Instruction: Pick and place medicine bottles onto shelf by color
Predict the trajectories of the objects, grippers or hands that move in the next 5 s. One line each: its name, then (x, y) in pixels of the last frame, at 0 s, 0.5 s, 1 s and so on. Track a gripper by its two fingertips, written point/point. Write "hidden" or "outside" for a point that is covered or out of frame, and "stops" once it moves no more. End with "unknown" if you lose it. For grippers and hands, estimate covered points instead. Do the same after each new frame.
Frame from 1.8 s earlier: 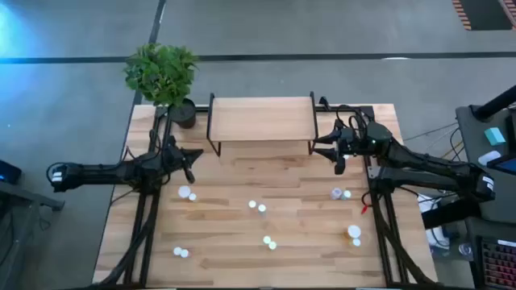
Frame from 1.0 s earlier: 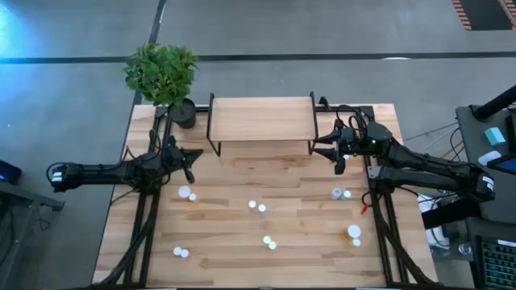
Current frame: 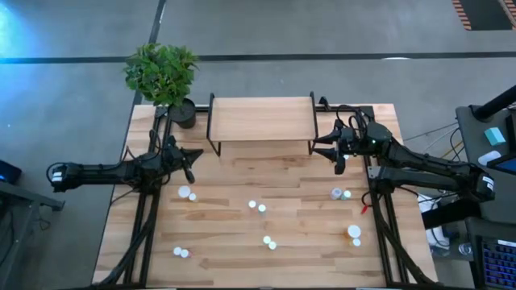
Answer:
robot's left gripper: (204, 152)/(205, 153) (204, 152)/(205, 153) (205, 149)/(205, 149) (200, 139)/(201, 139) (207, 146)/(207, 146) (211, 148)/(211, 148) (216, 141)/(216, 141) (210, 148)/(210, 148) (222, 152)/(222, 152) (237, 148)/(237, 148) (246, 144)/(247, 146)
robot's right gripper: (312, 149)/(312, 141) (314, 127)/(316, 123) (311, 128)/(314, 132) (305, 132)/(306, 134) (308, 133)/(311, 132) (316, 123)/(320, 122) (314, 98)/(319, 94) (288, 96)/(292, 90) (279, 128)/(283, 121) (309, 129)/(313, 122) (320, 139)/(324, 133)

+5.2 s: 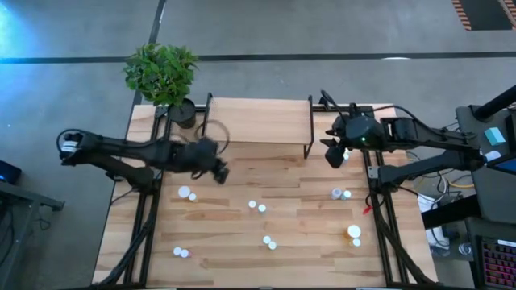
orange pill bottle with white cap: (185, 193) hidden (185, 193) (185, 193) hidden hidden hidden (206, 182) hidden hidden (222, 102)
small yellow bottle with white cap: (193, 197) (193, 197) (193, 197) (193, 197) (193, 198) (196, 200) (204, 208) (213, 214) stops
robot's left gripper: (221, 161)/(225, 164) (189, 174)/(194, 181) (176, 185)/(179, 195) (182, 186)/(184, 201) (184, 188)/(185, 203) (185, 190)/(186, 201) (189, 189)/(191, 200) (203, 167)/(207, 176) (224, 122)/(230, 130) (221, 98)/(228, 105) (217, 97)/(224, 103)
robot's right gripper: (321, 141)/(325, 134) (331, 153)/(336, 147) (325, 157)/(330, 151) (313, 157)/(321, 148) (313, 158)/(320, 149) (314, 158)/(321, 149) (317, 158)/(324, 149) (318, 156)/(324, 149) (323, 153)/(328, 145) (332, 141)/(338, 133) (335, 134)/(342, 127)

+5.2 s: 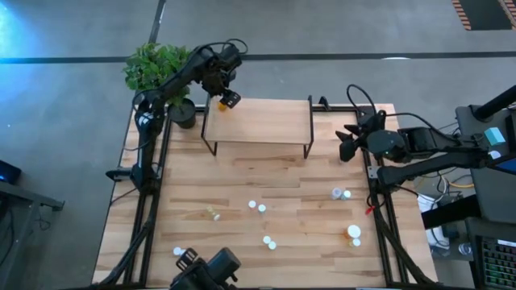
robot's left gripper: (216, 96)/(225, 103) (215, 85)/(227, 95) (221, 71)/(233, 81) (234, 75)/(245, 89) (219, 88)/(229, 104) (212, 98)/(222, 112) (224, 109)/(234, 121) (230, 136)/(235, 149) (227, 163)/(233, 176) (241, 173)/(244, 187) (230, 206)/(233, 220)
robot's right gripper: (335, 133)/(343, 127) (340, 125)/(348, 119) (335, 128)/(343, 122) (313, 141)/(319, 136) (293, 147)/(300, 140) (301, 180)/(310, 173) (311, 183)/(318, 174) (334, 182)/(341, 175) (331, 188)/(339, 182) (315, 192)/(323, 186) (297, 202)/(303, 195)

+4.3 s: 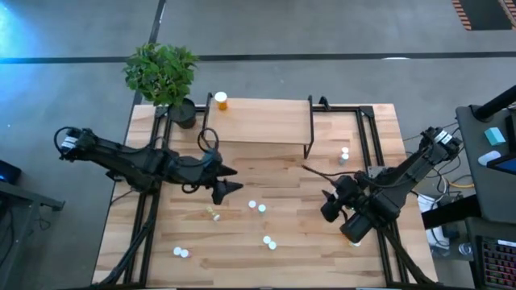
orange pill bottle with white cap: hidden hidden hidden (352, 232) hidden hidden (352, 232) hidden hidden (302, 206) (287, 219)
robot's left gripper: (238, 173)/(244, 186) (236, 185)/(241, 198) (231, 218)/(232, 235) (276, 212)/(276, 229) (282, 207)/(282, 225) (283, 199)/(285, 216) (282, 200)/(284, 218) (282, 200)/(284, 218) (276, 195)/(276, 214) (280, 195)/(280, 217) (283, 201)/(280, 220)
robot's right gripper: (323, 190)/(330, 183) (300, 199)/(307, 192) (289, 204)/(295, 196) (310, 190)/(317, 182) (342, 216)/(351, 206) (346, 227)/(360, 216) (348, 234)/(360, 223) (349, 236)/(359, 227) (341, 233)/(349, 225) (303, 211)/(309, 202) (291, 225)/(292, 211)

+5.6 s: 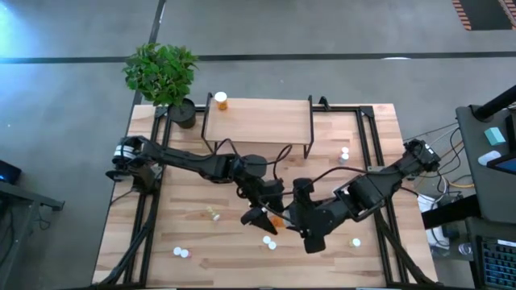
orange pill bottle with white cap: (282, 220) (282, 220) (286, 215) (296, 200) (304, 176) (304, 176) (304, 176) (303, 174) (301, 168) (298, 159) (296, 151)
robot's left gripper: (287, 220)/(278, 233) (287, 218)/(281, 227) (287, 217)/(283, 224) (302, 196)/(299, 204) (308, 175)/(305, 185) (308, 174)/(305, 183) (309, 171)/(304, 185) (299, 156)/(297, 175) (297, 155)/(295, 174) (297, 143)/(296, 162) (297, 141)/(297, 160)
robot's right gripper: (288, 226)/(286, 212) (288, 226)/(286, 211) (287, 223)/(285, 205) (319, 187)/(326, 170) (302, 191)/(313, 175) (295, 186)/(305, 174) (298, 183)/(305, 174) (299, 182)/(305, 172) (300, 172)/(306, 163) (302, 162)/(309, 154) (298, 156)/(304, 148)

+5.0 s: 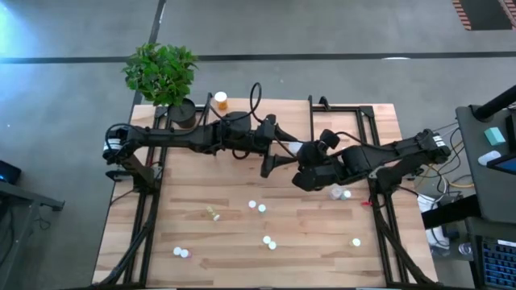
orange pill bottle with white cap: (296, 151) (293, 152) (293, 145) (289, 143) (289, 143) (289, 143) (288, 142) (275, 134) (252, 124) (231, 117) (222, 112)
robot's left gripper: (297, 141)/(297, 160) (297, 142)/(296, 160) (292, 130)/(293, 149) (291, 126)/(294, 145) (291, 127)/(293, 146) (291, 129)/(292, 146) (292, 133)/(292, 145) (284, 126)/(287, 137) (255, 119)/(261, 129) (227, 107)/(235, 114) (221, 105)/(229, 111)
robot's right gripper: (298, 156)/(304, 148) (291, 158)/(296, 149) (296, 151)/(301, 142) (288, 150)/(293, 141) (288, 150)/(293, 141) (288, 150)/(293, 140) (288, 151)/(293, 141) (306, 153)/(318, 137) (312, 140)/(326, 124) stops

